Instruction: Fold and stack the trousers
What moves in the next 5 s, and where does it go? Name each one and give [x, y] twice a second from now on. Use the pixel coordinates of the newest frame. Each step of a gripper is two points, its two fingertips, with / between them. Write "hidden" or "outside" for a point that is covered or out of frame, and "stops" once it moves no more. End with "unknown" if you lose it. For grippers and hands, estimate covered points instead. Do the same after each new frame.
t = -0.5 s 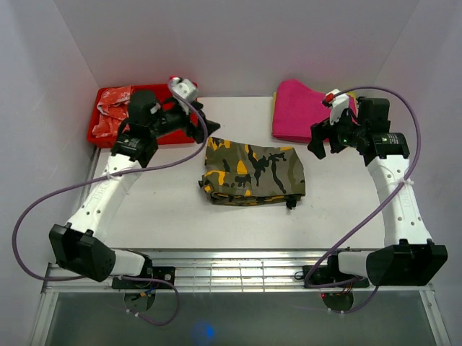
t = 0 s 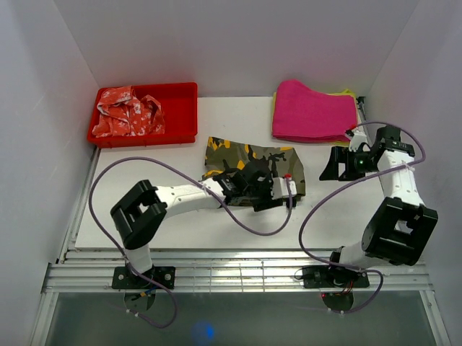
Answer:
camouflage trousers: [253, 174] [253, 174] [253, 174] [253, 173] [253, 172] [253, 172] [254, 172] [255, 173] [257, 174] [258, 170] [260, 164]
robot's left gripper: [269, 187]/[271, 204] [276, 194]/[276, 203] [277, 196]/[277, 199] [277, 195]/[278, 197] [278, 187]/[279, 189] [279, 188]/[279, 189] [260, 173]/[266, 182] [191, 181]/[205, 179] [204, 186]/[218, 179] [214, 188]/[216, 187] [217, 183]/[217, 183]
robot's right gripper: [320, 178]/[337, 179] [315, 188]/[328, 196] [311, 183]/[321, 193] [300, 181]/[309, 192] [294, 183]/[303, 194] [289, 182]/[294, 190] [291, 186]/[292, 187] [295, 188]/[295, 188] [295, 190]/[296, 191] [295, 191]/[296, 192] [297, 178]/[299, 178]

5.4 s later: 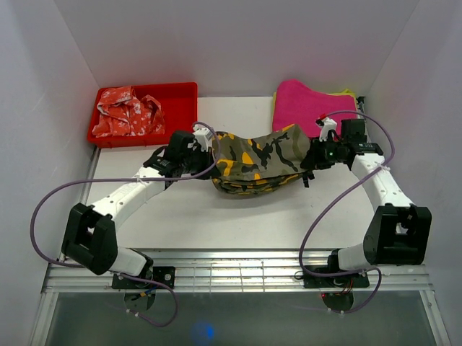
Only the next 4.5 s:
camouflage trousers: [261, 161] [289, 116] [315, 95] [320, 105] [318, 103] [314, 105] stops
robot's left gripper: [219, 174]/[219, 174] [236, 120]/[236, 120] [272, 100]/[272, 100] [281, 111]/[281, 111] [278, 110]/[278, 110] [272, 118]/[272, 118] [257, 113]/[268, 123] [231, 97]/[251, 107] [180, 143]/[199, 150] [168, 186]/[188, 192]
robot's right gripper: [302, 165]/[304, 164] [323, 123]/[325, 122] [360, 99]/[363, 99] [357, 113]/[359, 113] [354, 109]/[356, 109] [349, 115]/[351, 115] [350, 122]/[367, 120] [363, 107]/[387, 103] [344, 139]/[366, 131] [326, 196]/[344, 189]

